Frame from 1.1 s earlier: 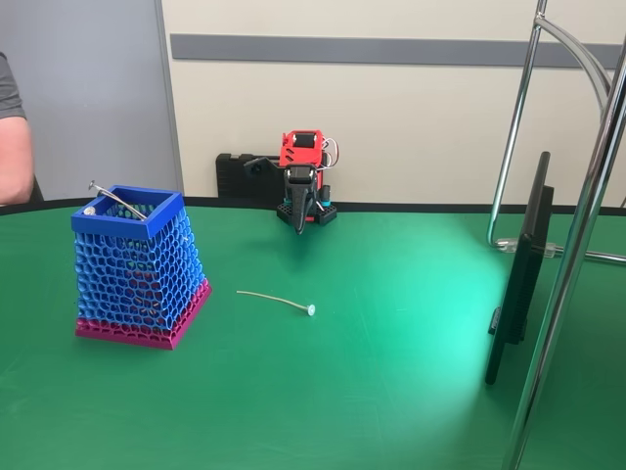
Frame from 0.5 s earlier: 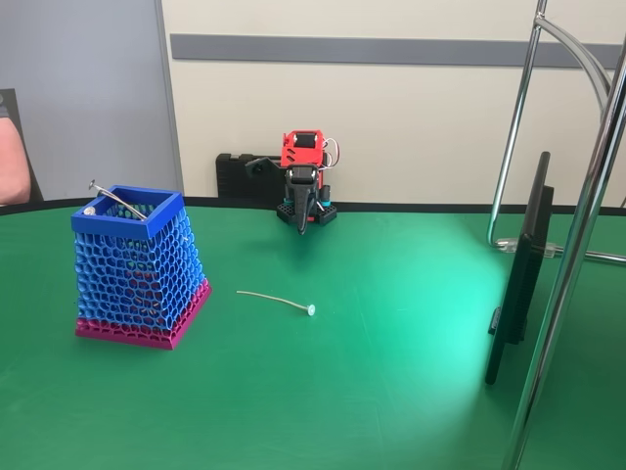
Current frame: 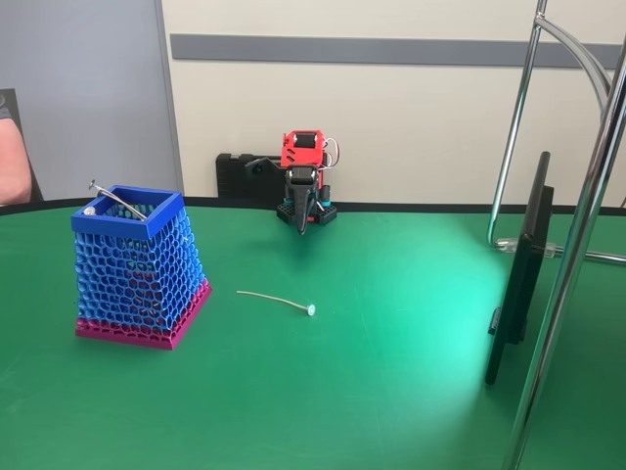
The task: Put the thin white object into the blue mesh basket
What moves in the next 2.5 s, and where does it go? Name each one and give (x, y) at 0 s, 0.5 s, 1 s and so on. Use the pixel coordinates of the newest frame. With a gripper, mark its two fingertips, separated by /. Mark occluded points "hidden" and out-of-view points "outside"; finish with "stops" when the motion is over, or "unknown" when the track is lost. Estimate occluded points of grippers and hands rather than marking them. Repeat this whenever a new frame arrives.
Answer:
black robot gripper: (301, 234)/(302, 232) (299, 235)/(300, 233) (300, 231)/(301, 229) (299, 240)/(303, 237) (294, 261)/(301, 258) (289, 283)/(299, 279)

